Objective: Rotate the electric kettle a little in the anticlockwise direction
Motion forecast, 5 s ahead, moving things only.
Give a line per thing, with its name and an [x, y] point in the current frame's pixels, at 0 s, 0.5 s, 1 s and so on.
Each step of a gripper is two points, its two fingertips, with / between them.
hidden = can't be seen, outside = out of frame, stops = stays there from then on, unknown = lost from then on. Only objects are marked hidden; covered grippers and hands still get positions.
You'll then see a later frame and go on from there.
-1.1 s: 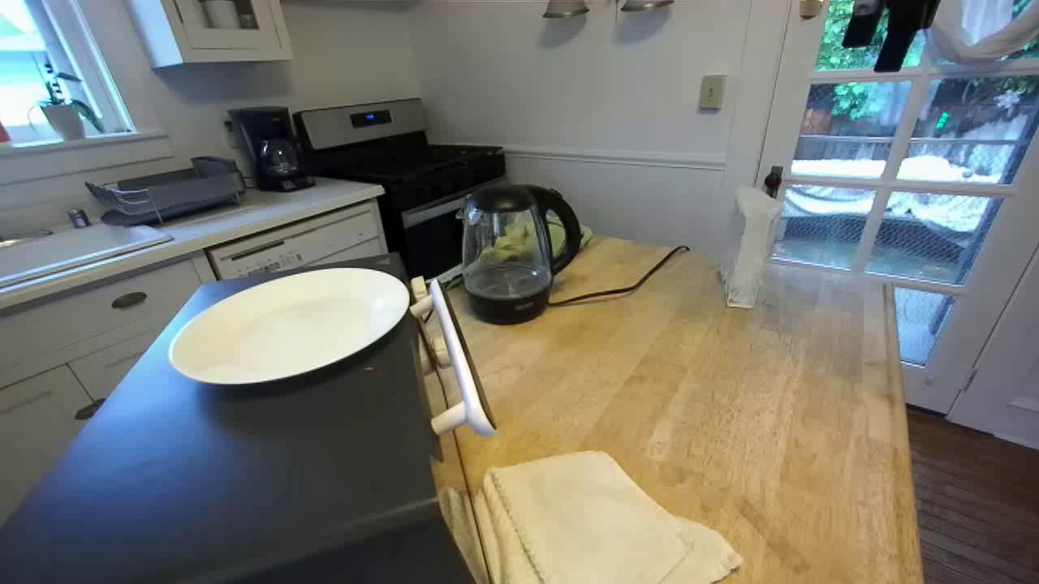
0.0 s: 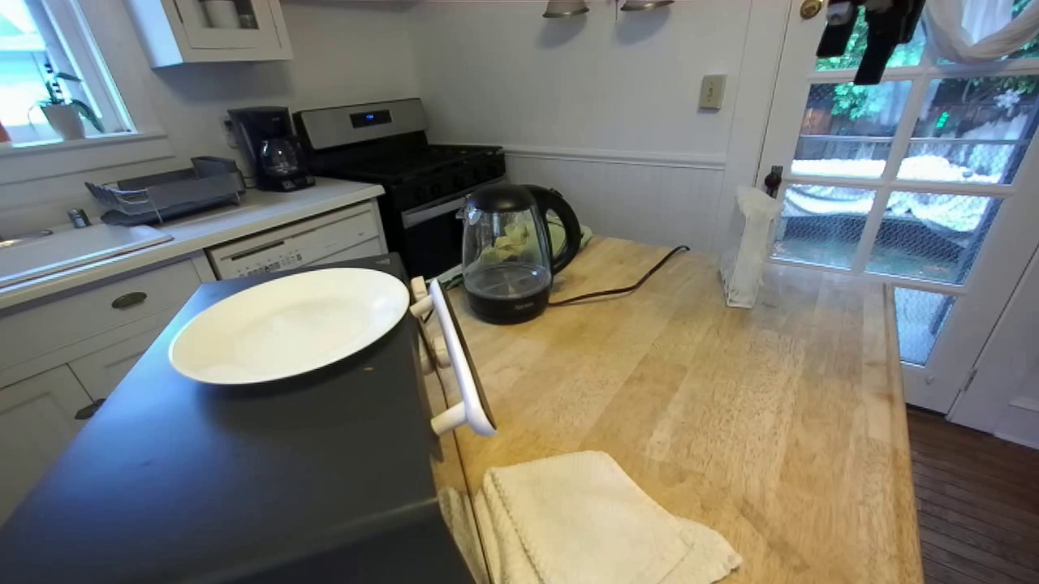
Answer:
gripper: [867, 84]/[832, 60] [734, 161]/[684, 132] [658, 221]/[613, 191] [622, 258]/[592, 238] [595, 268]/[588, 263] [580, 279]/[580, 278] [578, 277]/[578, 277] [575, 282]/[574, 282] [563, 289]/[562, 288] [552, 275]/[552, 275] [566, 273]/[566, 273]

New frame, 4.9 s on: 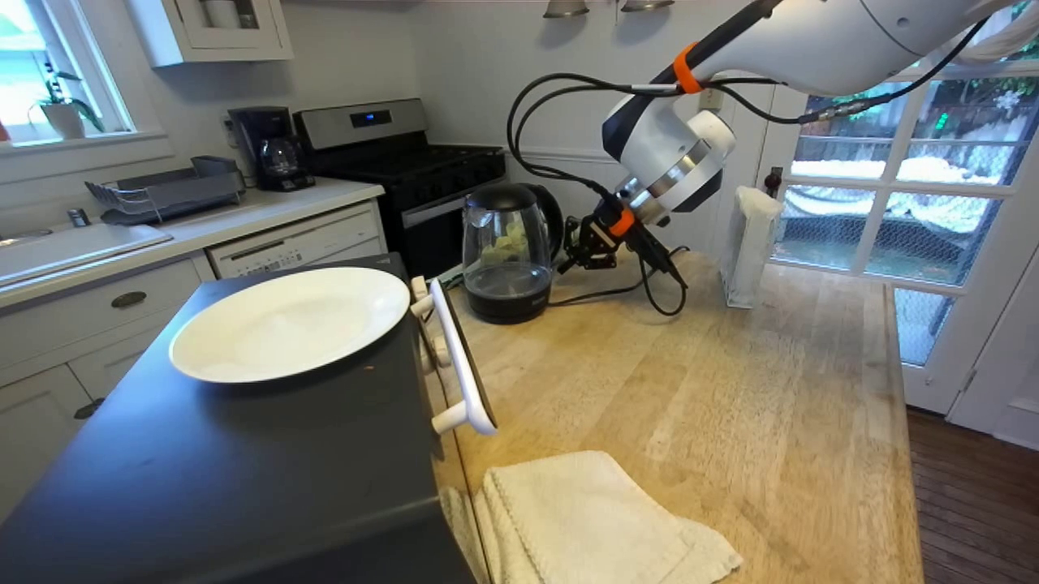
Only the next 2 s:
gripper: [560, 272]/[560, 271] [568, 272]/[567, 272] [597, 253]/[576, 241] [668, 207]/[620, 201] [710, 126]/[668, 128]

